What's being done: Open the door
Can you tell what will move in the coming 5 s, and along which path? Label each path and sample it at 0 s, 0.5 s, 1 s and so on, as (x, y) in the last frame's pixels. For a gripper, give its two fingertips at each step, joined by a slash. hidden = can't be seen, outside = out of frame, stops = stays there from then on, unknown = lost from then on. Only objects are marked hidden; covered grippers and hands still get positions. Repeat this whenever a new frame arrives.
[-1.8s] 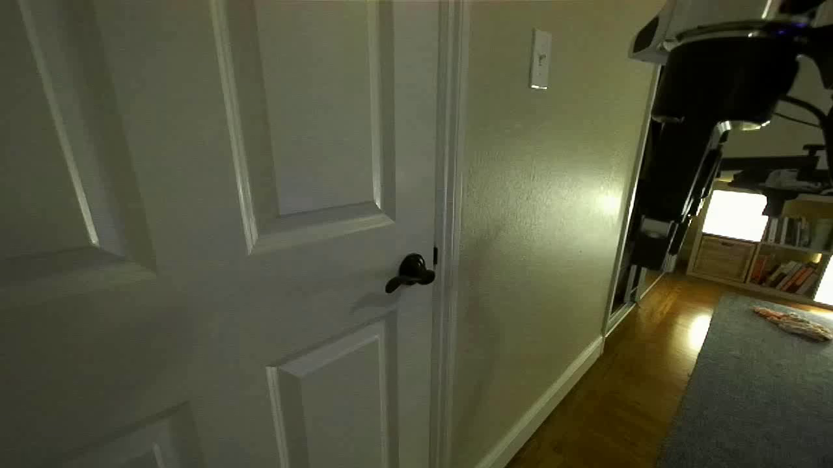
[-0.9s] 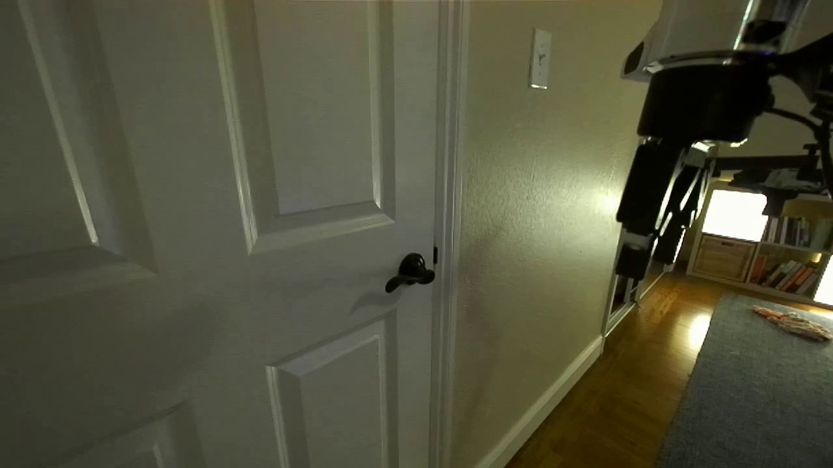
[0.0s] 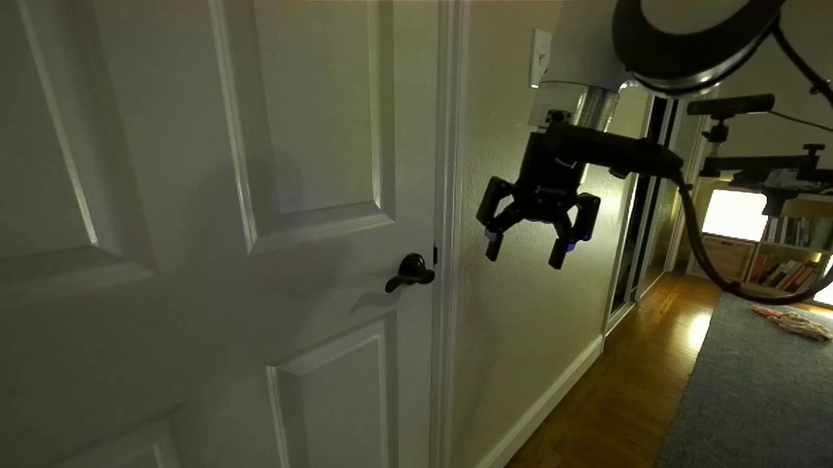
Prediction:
gripper: (553, 266)/(495, 259) (505, 270)/(451, 259) (505, 270)/(451, 259) (485, 273)/(431, 262) (454, 281)/(401, 267) (442, 279)/(394, 262) (421, 278)/(388, 264) (411, 277)/(387, 267) (419, 286)/(372, 269) (421, 281)/(379, 267) (413, 295)/(387, 286)

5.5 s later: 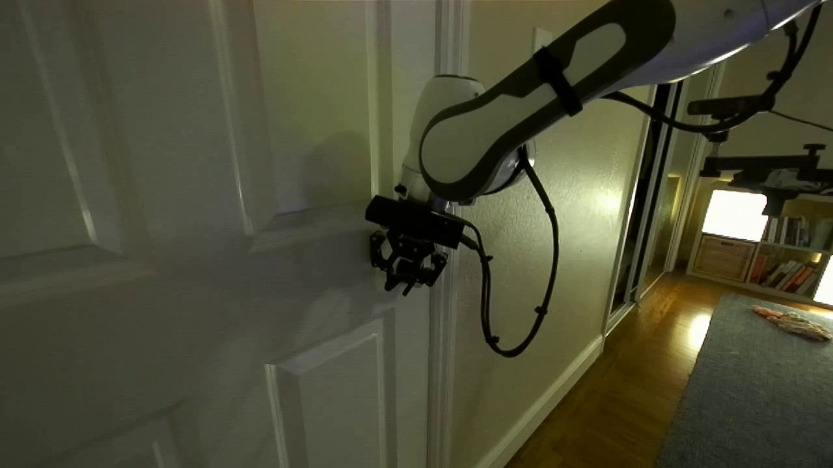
white panel door with black lever handle: (215, 234) (215, 234) (215, 234) (218, 234) (225, 234) (236, 234) (254, 234) (278, 234) (302, 234) (303, 234) (292, 234)
gripper: (405, 296)/(390, 290) (400, 300)/(389, 295) (394, 307)/(391, 305) (403, 322)/(399, 321) (411, 327)/(407, 326) (427, 340)/(424, 338) (450, 357)/(446, 356) (488, 391)/(474, 385) (560, 414)/(503, 390) (598, 349)/(525, 327) (563, 270)/(507, 249)

